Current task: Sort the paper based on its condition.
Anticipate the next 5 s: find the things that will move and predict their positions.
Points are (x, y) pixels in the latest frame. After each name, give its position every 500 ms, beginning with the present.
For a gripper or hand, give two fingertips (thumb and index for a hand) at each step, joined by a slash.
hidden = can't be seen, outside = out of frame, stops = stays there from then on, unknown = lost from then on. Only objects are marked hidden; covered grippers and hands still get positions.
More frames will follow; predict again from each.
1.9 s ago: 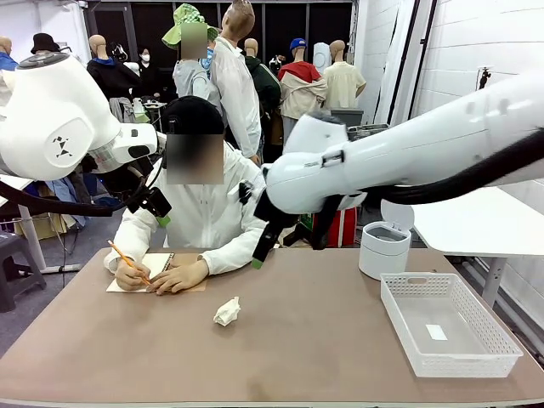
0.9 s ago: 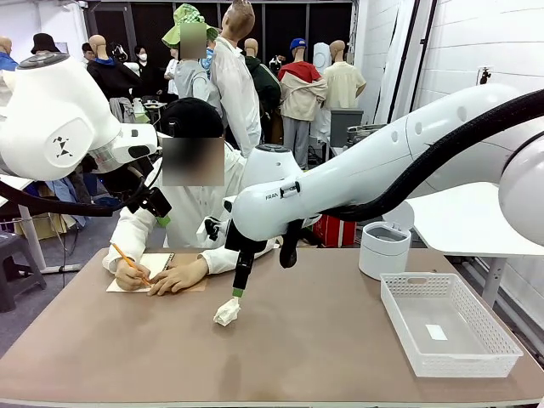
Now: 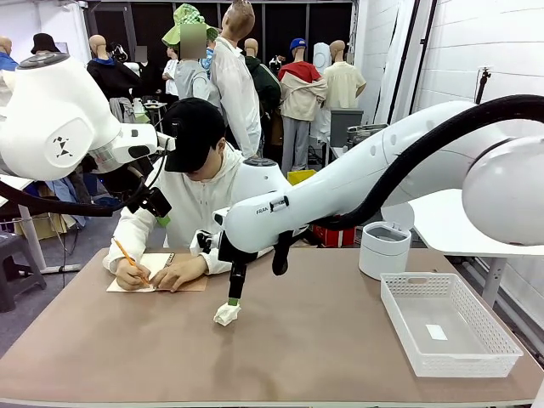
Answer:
crumpled paper ball: (227, 312) (227, 312) (227, 312) (227, 312) (226, 312) (226, 311) (227, 309) (240, 290) (279, 253) (320, 235) (325, 233)
orange pencil: (131, 261) (132, 261) (133, 262) (130, 262) (128, 261) (126, 261) (125, 260) (125, 260) (125, 259) (123, 259) (120, 259)
hand on the left: (144, 274)/(143, 280) (145, 274)/(143, 280) (144, 274)/(143, 281) (143, 274)/(141, 282) (141, 275)/(139, 283) (140, 275)/(138, 283) (139, 275)/(137, 283) (139, 275)/(136, 283) (138, 275)/(136, 282) (136, 275)/(134, 282) (134, 275)/(131, 282)
robot's right gripper: (236, 280)/(231, 304) (231, 288)/(231, 311) (232, 295)/(233, 317) (230, 297)/(232, 319) (229, 299)/(230, 321) (229, 305)/(230, 321) (231, 311)/(231, 316) (237, 304)/(237, 305) (287, 257)/(286, 258) (327, 241)/(326, 242) (326, 241)/(325, 242)

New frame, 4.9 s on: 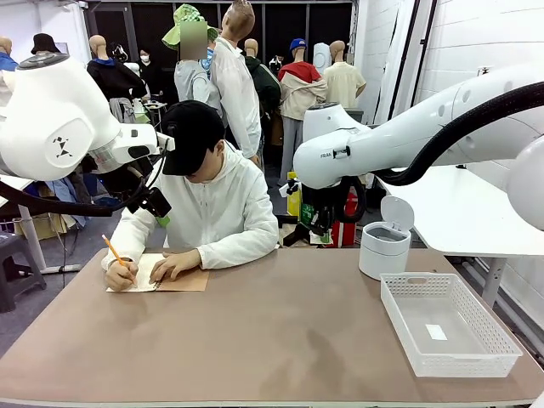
crumpled paper ball: (320, 235) (347, 227) (374, 218) (380, 222) (384, 226) (383, 229) (382, 229) hidden hidden hidden hidden
robot's right gripper: (326, 241)/(325, 242) (339, 237)/(338, 238) (376, 222)/(375, 223) (390, 222)/(389, 223) (390, 225)/(389, 226) (391, 225)/(389, 227) (394, 218)/(384, 229) (395, 211)/(377, 231) stops

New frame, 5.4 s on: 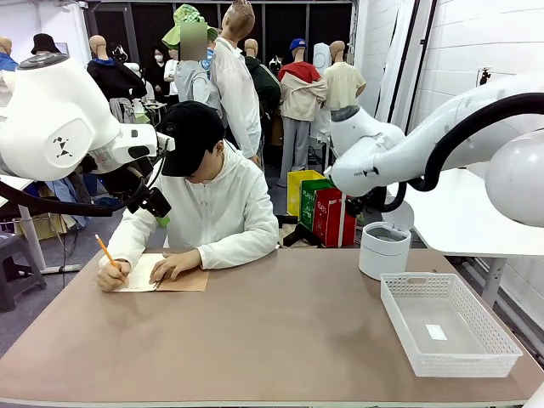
orange pencil: (111, 260) (104, 259) (104, 259) (104, 259) (104, 259) (104, 258) (103, 256) (104, 255) (117, 254) (157, 252) (183, 262)
hand on the left: (125, 276)/(122, 282) (119, 275)/(116, 283) (119, 275)/(116, 283) (119, 275)/(116, 283) (119, 275)/(115, 283) (116, 275)/(113, 282) (114, 274)/(111, 282) (111, 270)/(107, 277) (116, 256)/(106, 259) (144, 252)/(135, 256) (146, 263)/(140, 270)
hand on the right: (158, 268)/(150, 282) (158, 268)/(150, 282) (158, 268)/(150, 282) (158, 268)/(150, 282) (158, 268)/(150, 282) (158, 268)/(150, 282) (158, 268)/(150, 282) (158, 268)/(150, 282) (160, 263)/(153, 277) (169, 245)/(167, 257) (186, 254)/(183, 261)
robot's right gripper: (381, 201)/(363, 220) (352, 198)/(335, 215) (344, 206)/(327, 221) (345, 206)/(327, 221) (332, 200)/(312, 213) (326, 201)/(306, 212) (323, 204)/(304, 217) stops

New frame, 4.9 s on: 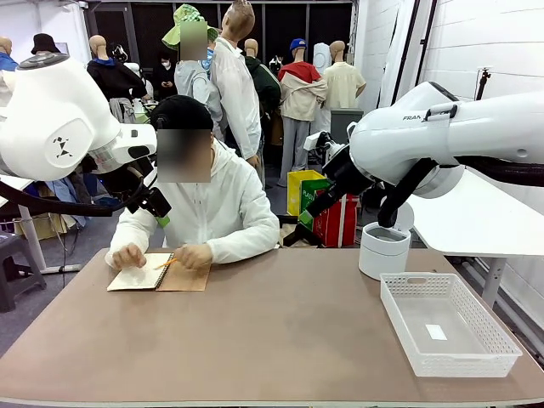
flat white paper sheet: (140, 272) (140, 272) (141, 270) (143, 268) (148, 263) (157, 256) (172, 239) (189, 229) (190, 228) (193, 226) (196, 224)
orange pencil: (173, 259) (221, 275) stops
hand on the left: (144, 259)/(139, 265) (154, 278)/(147, 291) (154, 277)/(147, 286) (155, 276)/(147, 281) (163, 268)/(155, 275) (175, 254)/(167, 264) (198, 229)/(193, 240) (203, 213)/(201, 221) (184, 222)/(185, 228) (176, 221)/(177, 230) (167, 221)/(168, 232)
hand on the right: (177, 252)/(174, 259) (222, 261)/(218, 268) (199, 260)/(194, 274) (177, 259)/(169, 280) (173, 261)/(164, 282) (173, 262)/(165, 282) (173, 262)/(165, 282) (176, 255)/(168, 274) (190, 224)/(184, 235) (200, 226)/(198, 235) (209, 228)/(211, 235)

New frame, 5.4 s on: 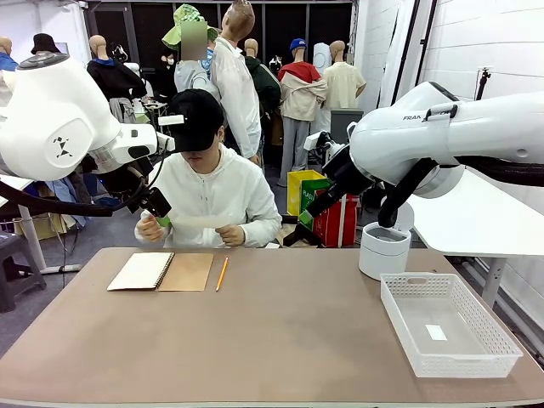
flat white paper sheet: (199, 222) (223, 230) (247, 238) (266, 244) (267, 243) (269, 244) (272, 244) (276, 245) (280, 246) stops
hand on the left: (161, 220)/(162, 234) (157, 230)/(156, 242) (153, 240)/(150, 250) (151, 247)/(146, 256) (152, 248)/(147, 256) (155, 252)/(149, 258) stops
hand on the right: (216, 229)/(221, 235) (233, 233)/(235, 241) (250, 237)/(249, 248) (264, 240)/(260, 253) (264, 240)/(260, 253) (265, 240)/(261, 253) (266, 241)/(261, 253) stops
robot's right gripper: (321, 206)/(303, 220) (321, 206)/(303, 220) (323, 207)/(304, 219) (329, 222)/(306, 220) (332, 236)/(309, 228) (331, 235)/(308, 227) (334, 249)/(314, 225) (322, 261)/(308, 230) (314, 268)/(301, 236) (312, 268)/(301, 236) (303, 266)/(295, 240)

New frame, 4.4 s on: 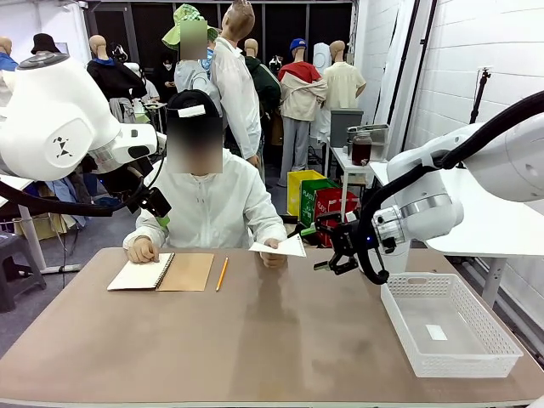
flat white paper sheet: (280, 246) (282, 247) (283, 249) (283, 251) (286, 252) (302, 253) (352, 259) (396, 269) (416, 287) (422, 303) (421, 300)
orange pencil: (221, 275) (221, 275) (221, 275) (221, 275) (221, 275) (221, 273) (221, 267) (197, 244) (167, 228) (129, 234) (129, 260)
hand on the left: (157, 256)/(150, 259) (157, 256)/(150, 259) (157, 256)/(150, 259) (157, 256)/(150, 259) (157, 256)/(150, 259) (157, 256)/(150, 259) (157, 255)/(150, 259) (170, 241)/(162, 246) (166, 232)/(159, 239) (141, 242)/(139, 251) (143, 273)/(141, 280)
hand on the right: (269, 241)/(262, 254) (269, 242)/(262, 255) (270, 242)/(262, 256) (271, 242)/(262, 256) (272, 243)/(262, 257) (266, 246)/(255, 257) (237, 253)/(232, 264) (194, 241)/(189, 247) (173, 224)/(166, 235) (158, 267)/(153, 280) (158, 272)/(148, 287)
robot's right gripper: (313, 268)/(301, 236) (306, 269)/(297, 238) (298, 259)/(294, 245) (299, 261)/(297, 252) (297, 252)/(296, 251) (313, 249)/(313, 248) (363, 250)/(363, 249) (401, 258)/(400, 257) (424, 276)/(424, 276) (428, 298)/(428, 298) (424, 297)/(424, 297)

